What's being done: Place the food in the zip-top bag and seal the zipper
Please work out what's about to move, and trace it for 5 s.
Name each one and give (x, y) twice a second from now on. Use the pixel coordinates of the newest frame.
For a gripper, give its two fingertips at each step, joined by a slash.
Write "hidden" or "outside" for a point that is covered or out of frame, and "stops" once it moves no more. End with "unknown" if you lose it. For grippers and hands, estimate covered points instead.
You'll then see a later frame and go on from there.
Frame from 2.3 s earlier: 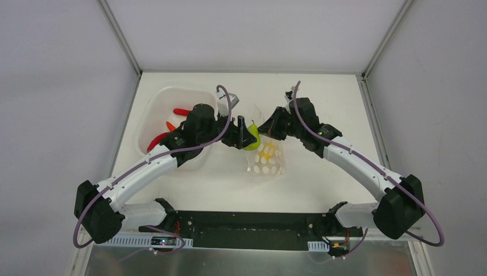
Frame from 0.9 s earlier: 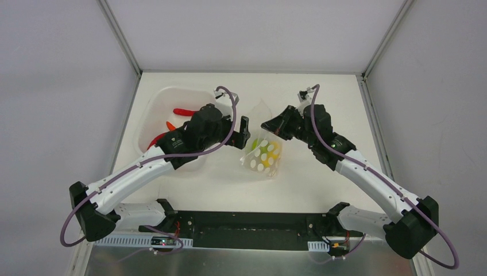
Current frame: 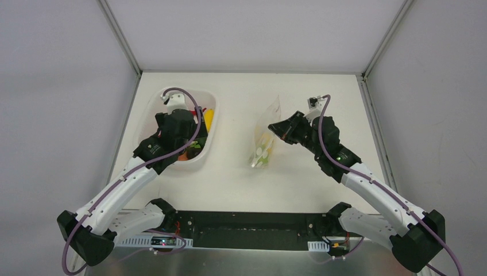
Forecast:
orange carrot: hidden hidden (181, 137) (181, 137) (182, 137) (185, 135) (183, 131) (184, 125) (199, 117) (225, 115) (239, 113)
robot's left gripper: (177, 126)/(202, 123) (164, 137)/(186, 127) (161, 144)/(180, 132) (166, 136)/(180, 125) (171, 132)/(179, 124) (177, 131)/(180, 128) (170, 118)/(174, 114) (170, 115)/(174, 111) (205, 104)/(208, 102) (229, 100)/(233, 101) (246, 97)/(250, 98)
robot's right gripper: (270, 125)/(270, 125) (269, 125)/(269, 125) (267, 126)/(267, 126) (267, 127)/(267, 127) (266, 127)/(266, 127) (266, 126)/(266, 126) (266, 126)/(266, 126) (266, 127)/(266, 127) (260, 125)/(260, 125) (256, 129)/(256, 129) (250, 127)/(250, 127)

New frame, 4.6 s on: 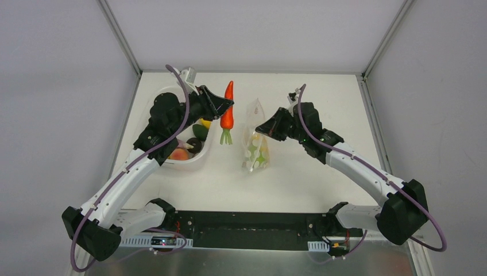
green pear: (256, 158) (256, 157) (255, 154) (258, 153) (259, 156) (258, 159) (259, 159) (249, 155) (238, 153) (245, 157) (248, 160)
orange carrot: (228, 113) (242, 113) (244, 114) (249, 122) (255, 127) (259, 126) (260, 126) (253, 124) (247, 123) (251, 130) (251, 136)
yellow-orange toy food: (259, 143) (260, 143) (260, 141) (262, 140) (264, 144) (268, 148) (271, 149) (258, 143) (245, 141) (253, 145) (255, 146)
robot's left gripper: (229, 100)/(233, 100) (246, 97)/(250, 98) (246, 105)/(250, 106) (245, 110)/(250, 112) (240, 113)/(257, 120) (229, 112)/(250, 119) (230, 121)/(244, 124) (245, 120)/(245, 120) (250, 126)/(250, 126) (245, 116)/(245, 116) (246, 118)/(247, 118)
robot's right gripper: (256, 129)/(256, 129) (250, 127)/(250, 127) (255, 121)/(255, 121) (257, 121)/(257, 121) (260, 119)/(260, 119) (266, 117)/(266, 117) (265, 121)/(265, 121) (266, 120)/(266, 120) (263, 125)/(263, 125) (269, 121)/(269, 121) (268, 117)/(268, 117)

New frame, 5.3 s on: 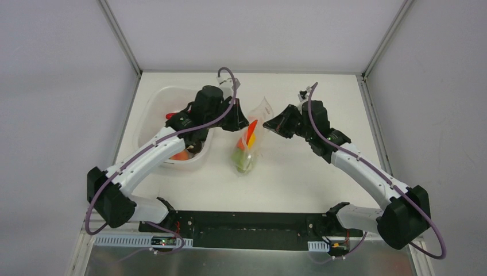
clear polka-dot zip-top bag: (251, 136) (272, 138) (264, 139) (258, 137) (257, 139) (258, 140) (258, 142) stops
green pear: (243, 160) (278, 160) (268, 164) (261, 160) (260, 163) (260, 165) stops
orange carrot: (246, 137) (275, 143) (266, 141) (259, 137) (259, 143) (258, 145) (256, 145) stops
yellow-orange toy food: (250, 143) (286, 146) (275, 150) (268, 147) stops
robot's left gripper: (249, 122)/(250, 122) (252, 124)/(253, 124) (243, 125)/(248, 125) (232, 122)/(234, 122) (232, 123)/(233, 123) (225, 122)/(239, 122) (198, 116)/(220, 113) (171, 121)/(186, 105) (177, 118)/(182, 100) (181, 122)/(184, 105) (182, 125)/(184, 110)
robot's right gripper: (264, 124)/(264, 124) (275, 116)/(275, 116) (271, 122)/(271, 122) (270, 121)/(270, 121) (270, 128)/(270, 128) (266, 129)/(266, 129) (264, 128)/(264, 128) stops

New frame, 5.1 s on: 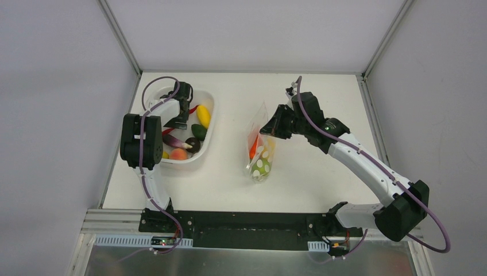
red chili pepper: (183, 114) (182, 115) (182, 116) (182, 117) (181, 117) (179, 117) (178, 117) (176, 119) (174, 124) (175, 121) (183, 107)
robot's left gripper: (182, 125)/(184, 111) (183, 123)/(184, 114) (178, 122)/(179, 120) (172, 120)/(175, 111) (176, 125)/(179, 110) (176, 127)/(179, 114) (176, 128)/(178, 114) (173, 125)/(177, 111) (177, 126)/(178, 121) (176, 116)/(177, 115) (184, 103)/(185, 101)

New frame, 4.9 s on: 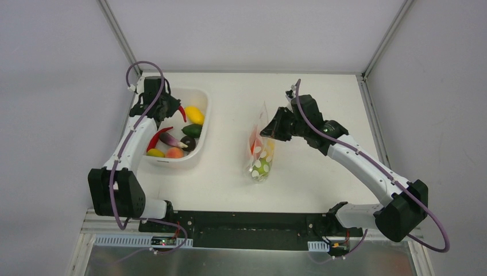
green pear: (260, 168) (260, 167) (261, 165) (263, 162) (264, 167) (260, 164) (269, 162) (263, 163) stops
orange carrot: (254, 147) (254, 147) (255, 145) (257, 143) (262, 149) (259, 146) (264, 146) (259, 143) stops
red chili pepper: (177, 108) (223, 101) (248, 105) (259, 121) (258, 134) (259, 134) (262, 140) (258, 140) stops
robot's left gripper: (179, 105)/(180, 103) (229, 95)/(231, 95) (259, 116)/(261, 116) (260, 132)/(262, 132) (258, 143)/(259, 144) (254, 142)/(258, 146) (249, 135)/(258, 142) (194, 113)/(216, 113) (168, 123)/(186, 112) (183, 117)/(196, 105) (190, 119)/(197, 112)
robot's right gripper: (261, 133)/(261, 133) (260, 130)/(260, 130) (262, 128)/(262, 128) (266, 126)/(266, 126) stops

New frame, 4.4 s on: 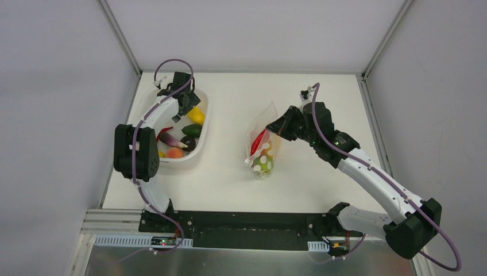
yellow mango: (195, 115) (192, 119) (189, 123) (195, 122) (215, 115) (241, 117) (259, 127) (256, 143) (261, 154) stops
white plastic tub: (170, 126) (170, 127) (169, 129) (169, 129) (169, 129) (169, 129) (169, 129) (169, 129) (169, 129) (169, 129) (189, 128)
purple eggplant: (172, 140) (171, 142) (171, 144) (170, 144) hidden hidden (170, 143) (170, 143) hidden hidden (190, 145)
peach: (174, 153) (173, 155) (171, 157) (171, 158) (171, 158) (171, 158) hidden hidden hidden (171, 158) (185, 159)
dark green avocado: (193, 130) (191, 134) (190, 137) (191, 136) (191, 136) hidden hidden hidden hidden hidden (214, 140)
dark purple mangosteen: (188, 143) (187, 146) (185, 149) (185, 149) (185, 149) hidden hidden hidden hidden (185, 149) (202, 152)
small yellow fruit: (156, 153) (155, 154) (153, 155) (153, 156) hidden hidden (153, 156) (153, 156) (153, 156) hidden (170, 154)
robot's left gripper: (179, 116)/(193, 104) (188, 120)/(198, 110) (184, 124)/(192, 117) (175, 122)/(184, 114) (188, 114)/(198, 109) (238, 112)/(249, 115) (255, 122)/(266, 128) (246, 121)/(264, 129) (223, 120)/(247, 126) (193, 126)/(216, 127) (225, 135)/(238, 143)

